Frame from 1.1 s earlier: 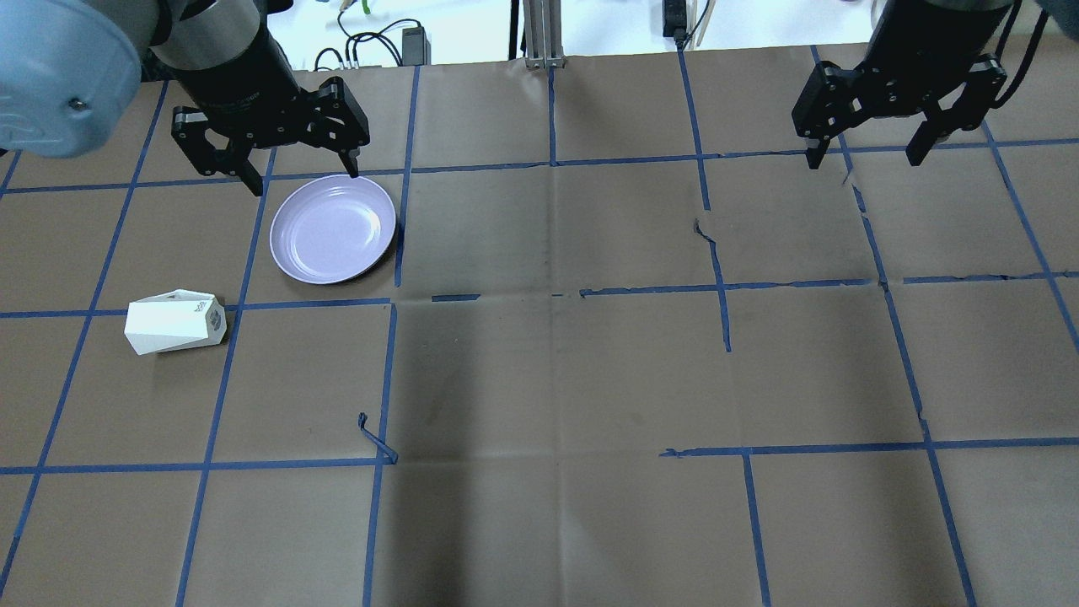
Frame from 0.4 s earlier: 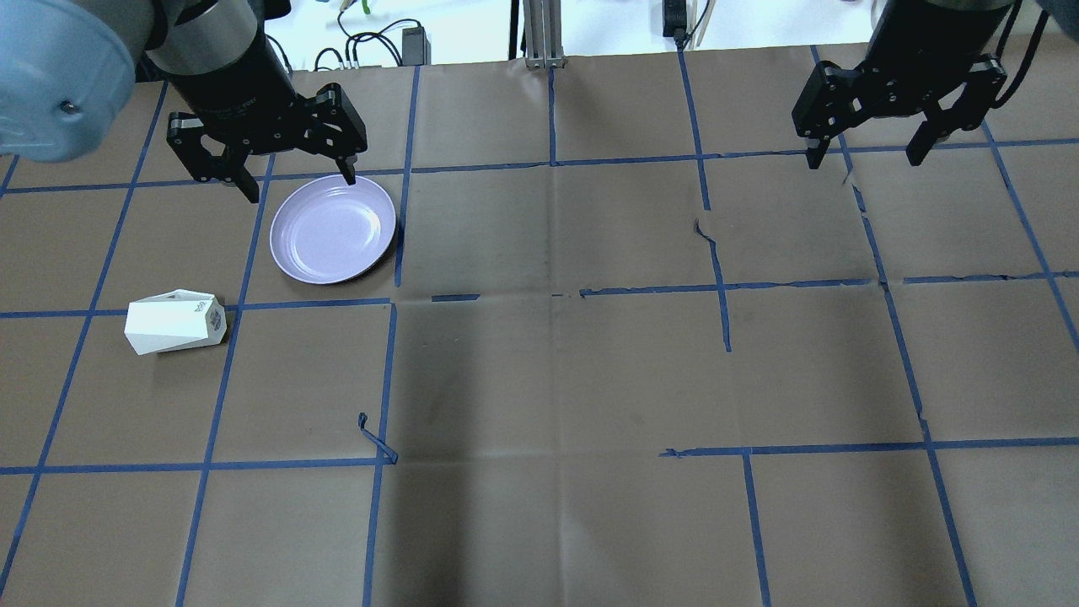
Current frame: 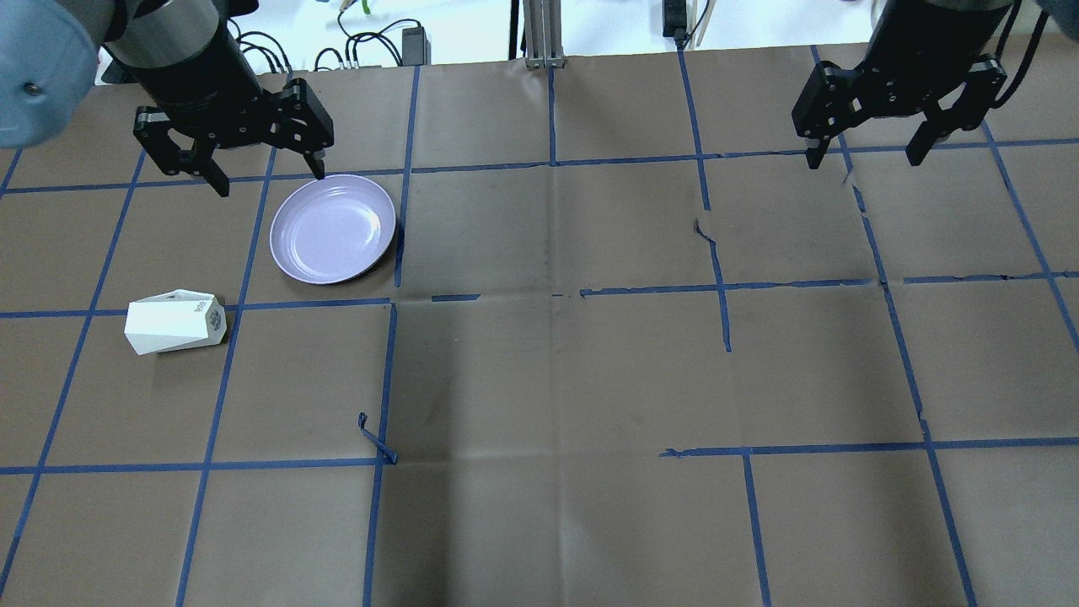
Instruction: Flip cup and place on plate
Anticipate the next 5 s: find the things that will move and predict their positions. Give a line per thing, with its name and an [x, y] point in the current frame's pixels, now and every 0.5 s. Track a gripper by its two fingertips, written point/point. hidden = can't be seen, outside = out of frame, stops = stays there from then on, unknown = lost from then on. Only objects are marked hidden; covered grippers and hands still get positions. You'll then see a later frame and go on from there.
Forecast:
white faceted cup: [175, 322] [175, 322] [175, 322] [175, 322] [175, 322] [175, 322] [175, 322] [175, 322] [175, 319] [151, 303] [100, 271]
robot's left gripper: [229, 188]/[316, 172] [47, 183]/[131, 171] outside outside/[9, 239] [64, 290]/[69, 266] [140, 318]/[126, 297] [160, 322]/[137, 297] [160, 312]/[135, 285] [162, 304]/[149, 289] [150, 296]/[148, 294] [87, 250]/[85, 247]

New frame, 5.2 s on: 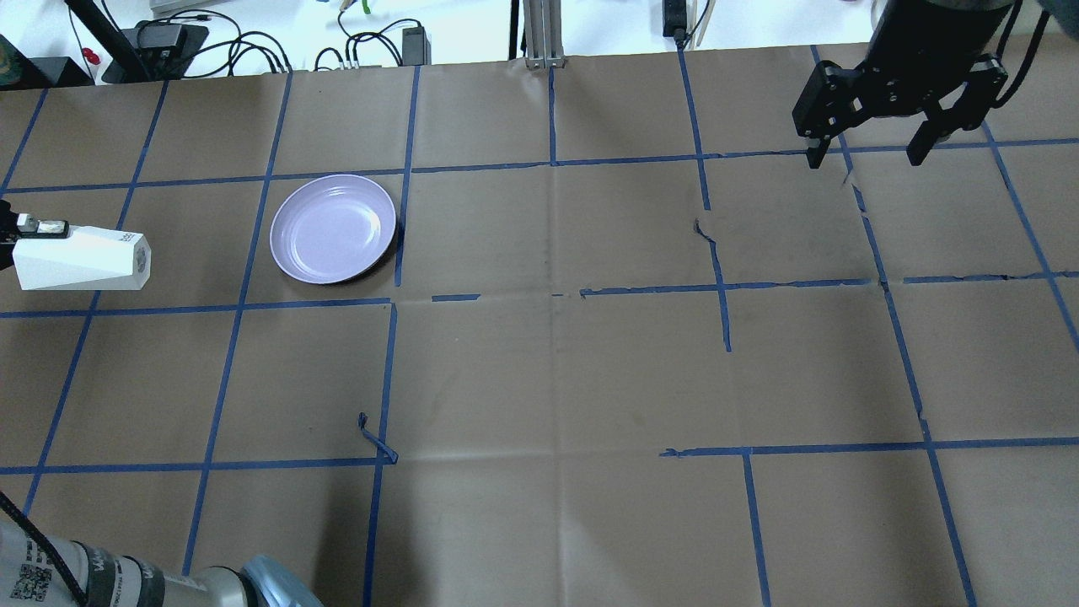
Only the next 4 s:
white faceted cup: [81, 260] [124, 211] [192, 178] [253, 183] [293, 212] [317, 226] stops
robot's left gripper: [70, 230]/[68, 227] [117, 183]/[119, 179] [219, 140]/[224, 139] [273, 158]/[278, 157] [318, 201]/[322, 201] [332, 215]/[337, 215] [315, 212]/[351, 210] [269, 201]/[341, 199] [281, 217]/[365, 219]

